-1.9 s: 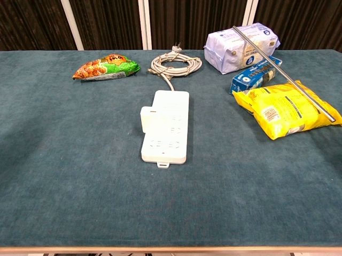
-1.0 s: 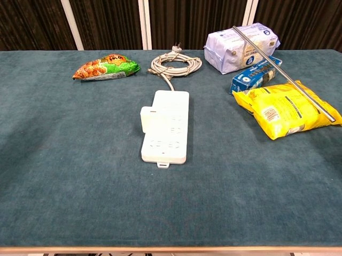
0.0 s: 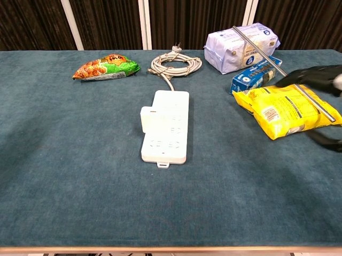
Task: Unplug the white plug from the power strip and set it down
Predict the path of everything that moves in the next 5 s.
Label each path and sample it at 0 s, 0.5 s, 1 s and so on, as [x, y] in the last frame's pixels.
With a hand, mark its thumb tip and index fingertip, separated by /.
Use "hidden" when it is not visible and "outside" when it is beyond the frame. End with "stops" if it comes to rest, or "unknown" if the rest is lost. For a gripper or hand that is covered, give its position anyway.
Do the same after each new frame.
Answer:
left hand: outside outside [35, 78]/[56, 26] [90, 78]/[110, 30] [125, 82]/[145, 38] [142, 93]/[163, 50] [147, 107]/[166, 69] [152, 121]/[168, 91] [153, 129]/[163, 108] [154, 132]/[162, 112] [155, 134]/[163, 115]
right hand: [307, 132]/[276, 85] [233, 175]/[201, 134] [211, 185]/[181, 145] [197, 183]/[172, 148] [179, 184]/[156, 151] [169, 185]/[148, 154] [166, 189]/[147, 157] [166, 191]/[147, 158] [169, 191]/[148, 159] stops

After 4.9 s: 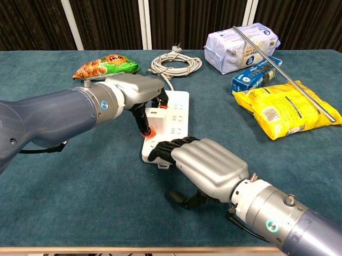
white plug: [154, 121] [154, 121] [155, 121] [156, 120] [157, 119] [158, 119] [157, 119] [158, 119] [160, 117] [164, 116] [167, 96]
left hand: [154, 133]/[162, 115] [156, 134]/[163, 116] [157, 134]/[164, 116] [159, 133]/[165, 115] [159, 132]/[165, 114] [160, 131]/[166, 113] [160, 131]/[164, 111] [160, 130]/[164, 111] [161, 128]/[165, 109] [163, 127]/[168, 107] [167, 107]/[170, 87]
right hand: [170, 193]/[150, 160] [171, 192]/[150, 160] [171, 192]/[150, 160] [170, 194]/[150, 161] [170, 195]/[151, 162] [170, 196]/[151, 163] [169, 198]/[150, 165] [169, 199]/[150, 166] [167, 200]/[150, 167] stops

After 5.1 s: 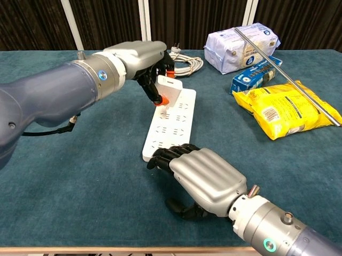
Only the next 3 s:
white plug: [168, 91] [147, 71] [122, 77] [94, 97] [67, 110] [56, 122] [56, 122]
left hand: [168, 102]/[170, 82] [148, 81]/[149, 60] [123, 88]/[125, 68] [96, 106]/[100, 80] [63, 111]/[74, 55] [14, 113]/[19, 46] outside
right hand: [167, 202]/[149, 168] [169, 195]/[148, 162] [181, 135]/[158, 92] [230, 99]/[210, 52] [278, 80]/[263, 26] outside outside

